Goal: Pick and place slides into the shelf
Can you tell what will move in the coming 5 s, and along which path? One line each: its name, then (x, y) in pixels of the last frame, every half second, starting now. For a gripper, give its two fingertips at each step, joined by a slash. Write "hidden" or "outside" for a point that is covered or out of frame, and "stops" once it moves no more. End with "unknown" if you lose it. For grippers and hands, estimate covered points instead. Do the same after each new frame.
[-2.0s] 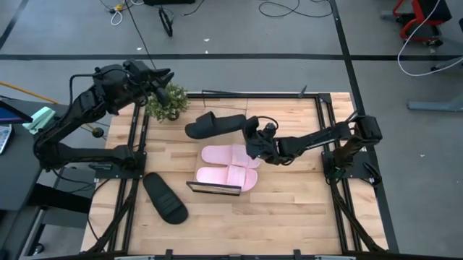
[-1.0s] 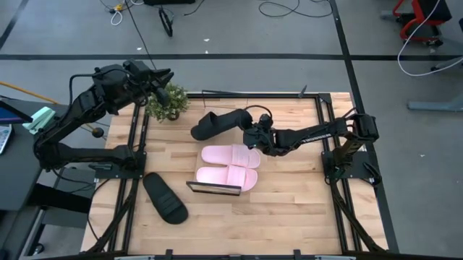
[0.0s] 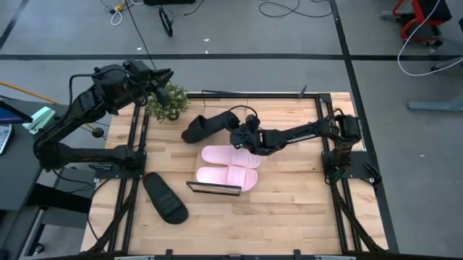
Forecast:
black slide sandal: (209, 127) (211, 130) (209, 133) (208, 134) (208, 135) stops
robot's right gripper: (227, 119)/(229, 120) (229, 121)/(231, 122) (228, 125)/(230, 127) (228, 129)/(230, 130) (229, 132)/(232, 133) (232, 133)/(235, 134) (231, 136)/(235, 138) (231, 138)/(235, 140) (230, 141)/(236, 143) (233, 142)/(240, 143) (242, 132)/(248, 133)

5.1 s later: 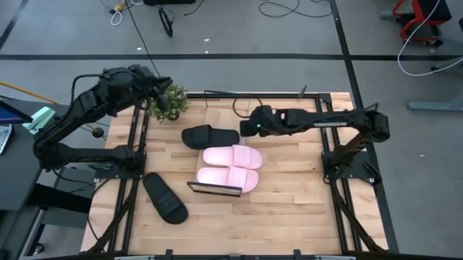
black slide sandal: (165, 199) (165, 199) (165, 199) (165, 199) (165, 199) (165, 199) (165, 199) (160, 200) (169, 184) (179, 169) (193, 138)
robot's left gripper: (171, 78)/(173, 80) (161, 114)/(163, 116) (158, 166)/(161, 169) (166, 189)/(170, 193) (160, 196)/(163, 203) (160, 199)/(162, 204) (162, 202)/(162, 202) (157, 206)/(158, 206) (158, 207)/(158, 207) (181, 178)/(181, 179) (191, 136)/(191, 136)
robot's right gripper: (247, 129)/(254, 129) (261, 127)/(268, 125) (262, 130)/(268, 126) (262, 132)/(267, 127) (262, 132)/(267, 127) (262, 130)/(268, 125) (263, 128)/(268, 124) (263, 128)/(268, 123) (263, 128)/(268, 123) (262, 129)/(267, 125) (254, 125)/(259, 122)

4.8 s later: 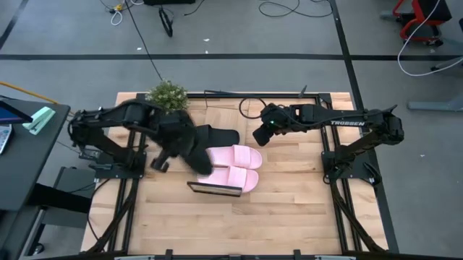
black slide sandal: (190, 146) (199, 126) (211, 120) (217, 122) (219, 123) (219, 124) (220, 126) stops
robot's left gripper: (183, 156)/(182, 157) (191, 127)/(191, 128) (203, 128)/(203, 128) (207, 129)/(206, 129) (210, 131)/(210, 131) (208, 132)/(208, 132) (210, 134)/(210, 135) stops
robot's right gripper: (260, 129)/(265, 125) (247, 110)/(251, 107) (241, 99)/(244, 96) (232, 98)/(236, 92) (223, 100)/(228, 94) (218, 98)/(224, 92) (220, 100)/(223, 95) (218, 101)/(222, 96) (215, 104)/(219, 99) (216, 102)/(218, 100) (211, 99)/(214, 93)

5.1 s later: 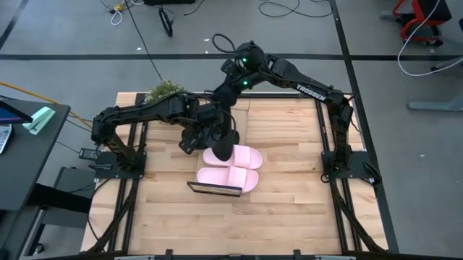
black slide sandal: (221, 129) (221, 128) (223, 130) (224, 132) (224, 134) (223, 137) (223, 128) (224, 111) (231, 98) (245, 92) (234, 100)
robot's left gripper: (210, 137)/(210, 137) (210, 137)/(210, 137) (211, 137)/(210, 138) (211, 137)/(210, 138) (211, 137)/(210, 138) (211, 138)/(210, 138) (213, 133)/(211, 135) (208, 119)/(207, 124) (201, 104)/(202, 108) (200, 85)/(201, 87) (208, 73)/(209, 76)
robot's right gripper: (211, 99)/(214, 93) (212, 99)/(214, 95) (215, 98)/(218, 93) (221, 102)/(224, 98) (228, 105)/(231, 100) (231, 107)/(232, 106) (234, 107)/(235, 106) (238, 98)/(239, 98) (250, 72)/(251, 72) (270, 74)/(270, 74) (265, 100)/(265, 100)

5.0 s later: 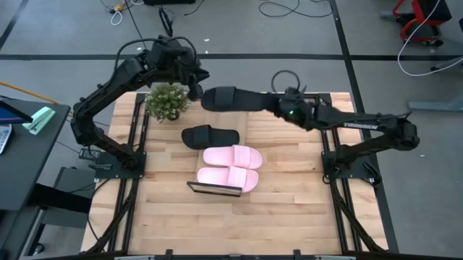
black slide sandal: (234, 100) (224, 107) (218, 106) (215, 107) (213, 110) (213, 114) (215, 116) stops
robot's left gripper: (208, 73)/(209, 76) (213, 80)/(214, 82) (217, 85)/(217, 85) (217, 86)/(218, 86) (218, 85)/(218, 86) (218, 85)/(218, 86) (218, 85)/(218, 85) (218, 85)/(218, 86) (218, 85)/(218, 86) (219, 87)/(219, 88) (216, 106)/(217, 107)
robot's right gripper: (265, 100)/(265, 100) (251, 103)/(251, 103) (242, 106)/(242, 106) (243, 104)/(244, 104) (238, 108)/(239, 108) (238, 110)/(239, 110) (241, 114)/(241, 114) (241, 117)/(242, 118) (239, 117)/(244, 119) (240, 113)/(245, 114) (248, 130)/(253, 129)

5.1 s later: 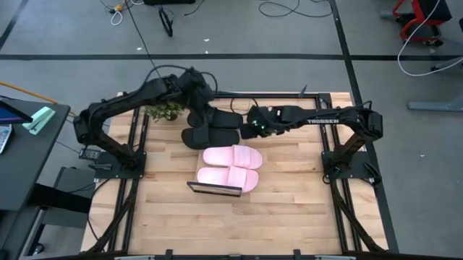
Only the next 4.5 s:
robot's left gripper: (215, 111)/(215, 111) (207, 115)/(207, 115) (208, 122)/(208, 123) (211, 135)/(211, 135) (206, 141)/(206, 141) (201, 136)/(201, 136) (197, 145)/(197, 145) (194, 144)/(194, 144) (183, 135)/(183, 135) (176, 133)/(176, 133)
robot's right gripper: (249, 132)/(255, 132) (262, 139)/(268, 137) (282, 149)/(284, 147) (288, 154)/(288, 154) (266, 155)/(266, 155) (258, 150)/(258, 150) (258, 146)/(258, 146) (258, 137)/(258, 137) stops

